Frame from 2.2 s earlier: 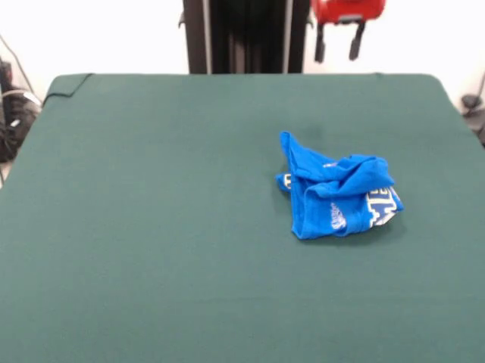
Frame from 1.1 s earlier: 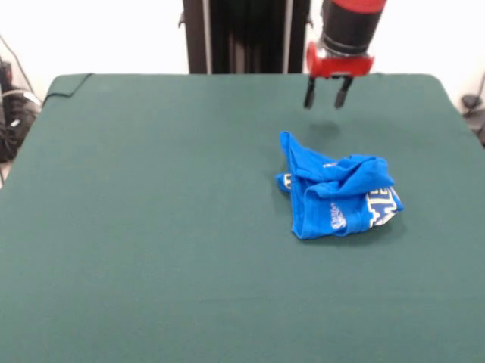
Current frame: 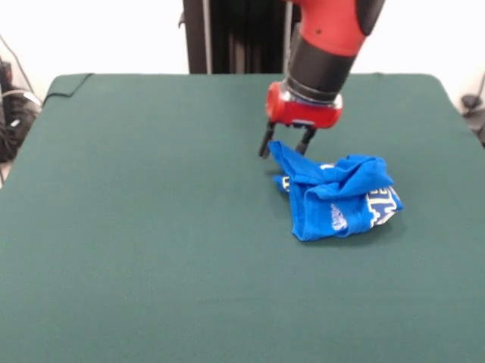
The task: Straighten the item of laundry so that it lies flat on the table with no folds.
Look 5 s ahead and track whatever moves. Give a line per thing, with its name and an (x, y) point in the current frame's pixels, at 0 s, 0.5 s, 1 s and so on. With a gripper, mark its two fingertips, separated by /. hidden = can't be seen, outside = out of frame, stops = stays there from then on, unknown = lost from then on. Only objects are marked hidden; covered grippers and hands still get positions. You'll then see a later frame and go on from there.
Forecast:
blue printed T-shirt: (336, 194) (336, 194) (336, 194) (336, 193) (343, 189) (350, 208) (356, 238) (355, 259) (348, 262) (320, 193) (277, 79)
gripper: (295, 158)/(271, 155) (283, 168)/(258, 165) (285, 167)/(259, 166) (318, 160)/(292, 162) (357, 147)/(330, 149) (378, 172)/(352, 175) (384, 224)/(357, 225) (391, 254)/(361, 250) (374, 257)/(373, 257) (346, 230)/(345, 230) (303, 87)/(303, 87)

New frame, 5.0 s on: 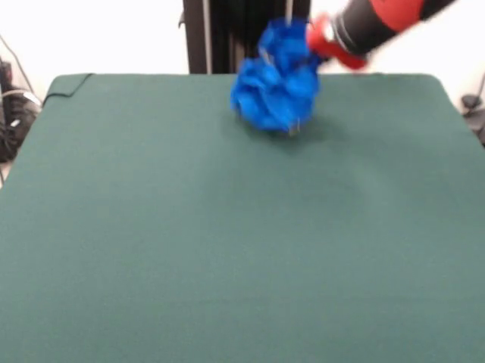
blue printed T-shirt: (277, 79) (233, 51) (211, 150) (160, 209) (192, 206) (213, 203) (219, 201) (221, 199) stops
gripper: (296, 36)/(295, 35) (250, 53)/(249, 52) (202, 161)/(202, 160) (182, 191)/(181, 190) (232, 198)/(231, 197) (253, 198)/(248, 195) (275, 202)/(251, 188) (282, 188)/(258, 172) (329, 130)/(301, 110) (303, 120)/(275, 99) (263, 128)/(238, 106)

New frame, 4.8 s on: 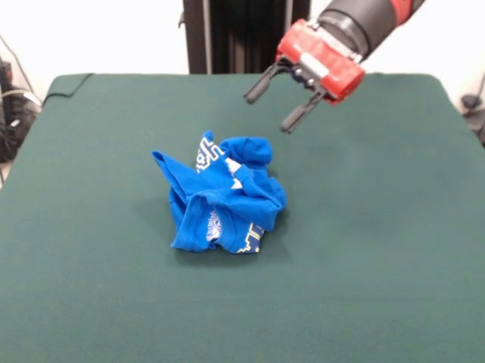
blue printed T-shirt: (223, 196) (223, 196) (223, 196) (223, 196) (224, 197) (228, 201) (234, 205) (247, 208) (257, 211) stops
gripper: (284, 124)/(258, 102) (250, 129)/(227, 106) (218, 129)/(198, 105) (189, 134)/(172, 109) (172, 155)/(153, 132) (206, 186)/(185, 169) (220, 196)/(196, 183) (258, 196)/(233, 183) (288, 163)/(262, 148) (240, 163)/(218, 144) (186, 178)/(168, 158)

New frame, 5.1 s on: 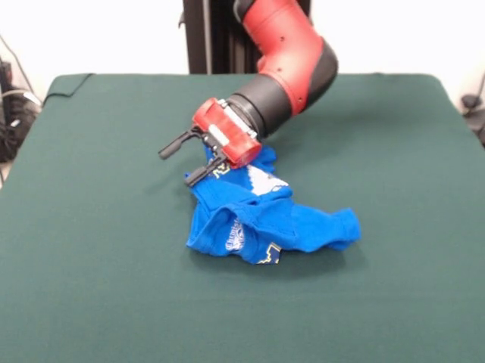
blue printed T-shirt: (258, 211) (258, 211) (258, 211) (257, 216) (254, 230) (270, 235) (295, 239) (319, 243) (317, 241) (308, 225) (301, 182)
gripper: (184, 179)/(166, 159) (202, 181)/(182, 161) (226, 192)/(203, 173) (229, 229)/(203, 212) (218, 255)/(190, 240) (248, 267)/(218, 257) (292, 277)/(259, 272) (309, 280)/(282, 275) (282, 274)/(282, 274) (257, 229)/(257, 229) (276, 149)/(276, 149)

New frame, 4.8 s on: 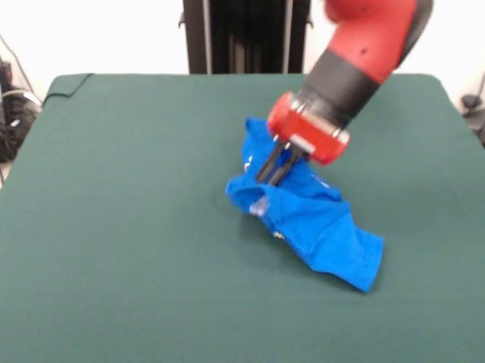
blue printed T-shirt: (302, 206) (300, 145) (257, 85) (165, 63) (98, 49) (96, 79) (102, 129) (116, 151) (139, 151) (184, 176) (207, 194)
gripper: (262, 188)/(262, 188) (286, 92)/(286, 92) outside outside outside outside (88, 55)/(88, 55) (125, 112)/(125, 112) (189, 103)/(189, 103) (257, 123)/(257, 123) (281, 159)/(281, 159)

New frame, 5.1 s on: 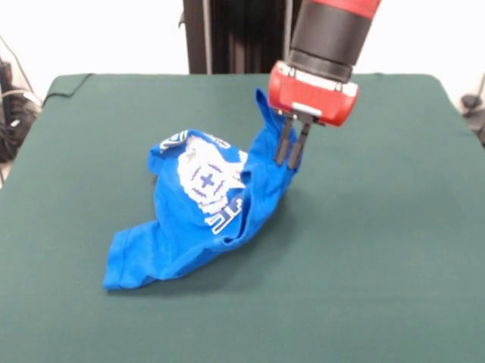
blue printed T-shirt: (211, 197) (242, 201) (305, 170) (341, 132) (335, 141) (335, 142) (341, 141) stops
gripper: (286, 164)/(286, 164) (329, 171)/(329, 171) (369, 117)/(369, 117) (382, 70)/(382, 70) (376, 128)/(373, 122) (384, 144)/(373, 125) (405, 137)/(394, 119) (405, 96)/(398, 78) (341, 69)/(339, 51) (316, 95)/(311, 78) (338, 121)/(329, 103)

